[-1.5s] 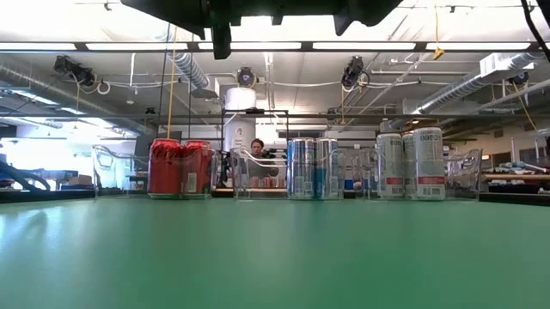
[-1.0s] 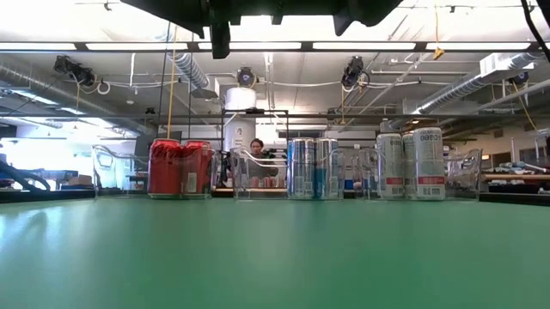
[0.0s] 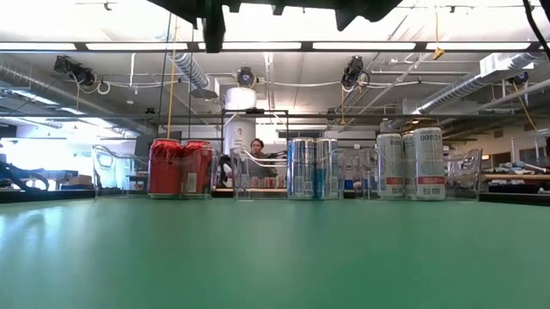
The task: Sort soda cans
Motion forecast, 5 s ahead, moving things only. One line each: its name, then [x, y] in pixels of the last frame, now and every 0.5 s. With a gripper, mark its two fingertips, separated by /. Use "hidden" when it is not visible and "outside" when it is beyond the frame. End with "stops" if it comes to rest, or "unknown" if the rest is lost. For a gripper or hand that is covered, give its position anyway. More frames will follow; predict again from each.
white can with red stripe: hidden hidden hidden hidden hidden hidden hidden [266, 66] [335, 82] [386, 106] [401, 136]
robot's right gripper: outside outside outside outside outside outside [121, 29]/[143, 45] [231, 31]/[242, 37] [313, 38]/[325, 42] [372, 76]/[392, 79] [389, 107]/[410, 110]

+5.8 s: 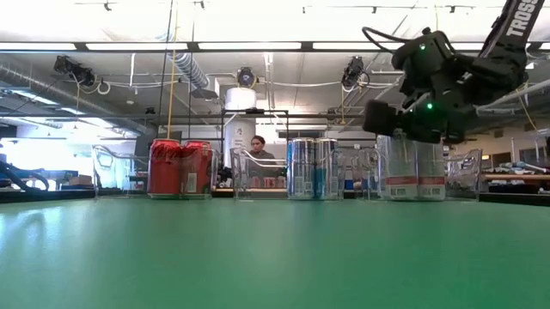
clear bin of red cans: [156, 173] [156, 173] [156, 173] [156, 173] [156, 173] [156, 173] [156, 173] [156, 173] [157, 173] [162, 173] [167, 173]
robot's left gripper: outside outside outside outside outside [158, 63]/[158, 63] [167, 143]/[167, 143] [108, 154]/[108, 154] [89, 152]/[89, 152] [115, 165]/[115, 165] [126, 167]/[126, 167]
robot's right gripper: [385, 134]/[408, 138] [380, 126]/[410, 127] [383, 115]/[413, 115] [385, 89]/[406, 90] [346, 65]/[348, 65] [315, 88]/[315, 88] [314, 94]/[314, 94] [316, 102]/[316, 102] [317, 103]/[317, 103] [317, 104]/[317, 104] [332, 105]/[332, 105]

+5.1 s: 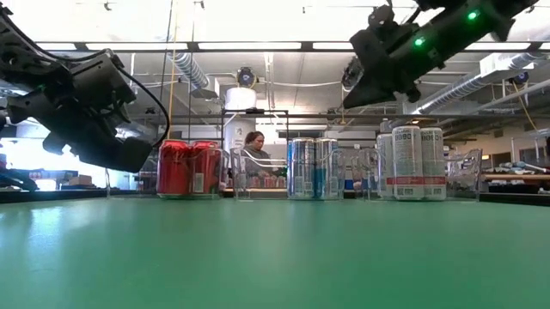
robot's left gripper: [126, 167]/[126, 167] [139, 163]/[139, 163] [139, 165]/[139, 165] [197, 115]/[197, 115] [255, 138]/[255, 138] [250, 169]/[250, 169] [248, 168]/[248, 168] [256, 119]/[256, 119] [256, 90]/[256, 90] [256, 86]/[256, 86] [255, 85]/[255, 85]
robot's right gripper: [341, 106]/[341, 106] [362, 101]/[362, 101] [396, 99]/[396, 99] [367, 95]/[367, 95] [363, 88]/[363, 88] [379, 103]/[379, 103] [416, 108]/[416, 108] [483, 126]/[483, 126] [500, 133]/[500, 133] [488, 149]/[488, 149] [475, 164]/[475, 164]

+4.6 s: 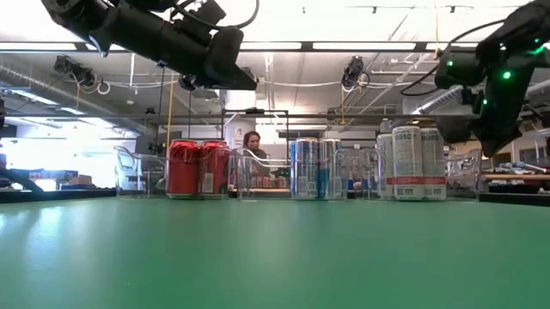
robot's left gripper: [256, 86]/[256, 86] [255, 85]/[255, 85] [258, 55]/[258, 55] [233, 25]/[233, 25] [204, 33]/[204, 33] [172, 44]/[172, 44] [144, 50]/[144, 50] [128, 45]/[127, 45] [149, 89]/[148, 89] [153, 88]/[153, 88] [152, 85]/[151, 84]
robot's right gripper: [487, 156]/[487, 156] [473, 165]/[473, 165] [472, 154]/[472, 154] [441, 127]/[441, 127] [395, 97]/[395, 97] [410, 87]/[410, 87] [433, 74]/[433, 74] [437, 83]/[437, 83] [435, 98]/[435, 98] [428, 102]/[428, 102] [427, 103]/[427, 103]

